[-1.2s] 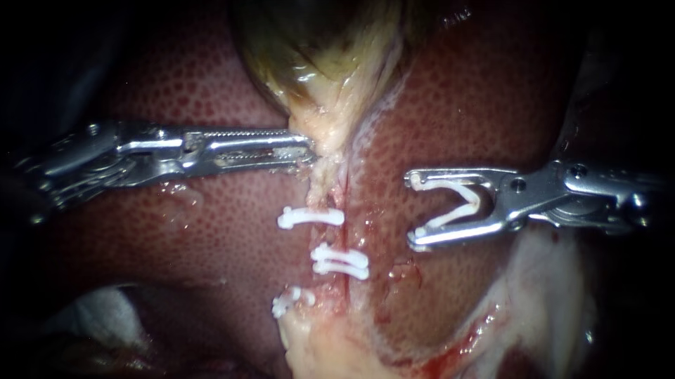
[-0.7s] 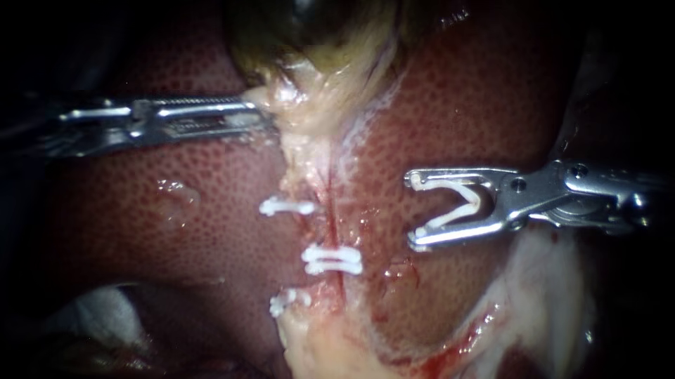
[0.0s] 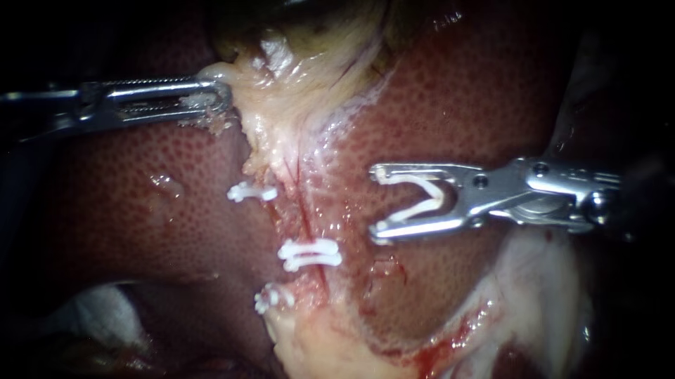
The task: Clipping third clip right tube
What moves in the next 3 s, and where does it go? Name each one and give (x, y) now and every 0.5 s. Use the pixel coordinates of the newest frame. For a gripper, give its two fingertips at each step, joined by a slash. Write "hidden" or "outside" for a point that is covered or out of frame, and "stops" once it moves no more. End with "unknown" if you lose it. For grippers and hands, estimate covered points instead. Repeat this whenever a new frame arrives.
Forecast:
white surgical clip: (410, 197) (375, 211) (341, 225) (306, 239) (305, 232) (305, 225) (305, 219)
right gripper: (371, 172)/(372, 234) (341, 187)/(338, 246) (310, 202)/(304, 259) (280, 218)/(270, 272) (275, 218)/(269, 256) (271, 217)/(268, 241) (268, 217)/(267, 228)

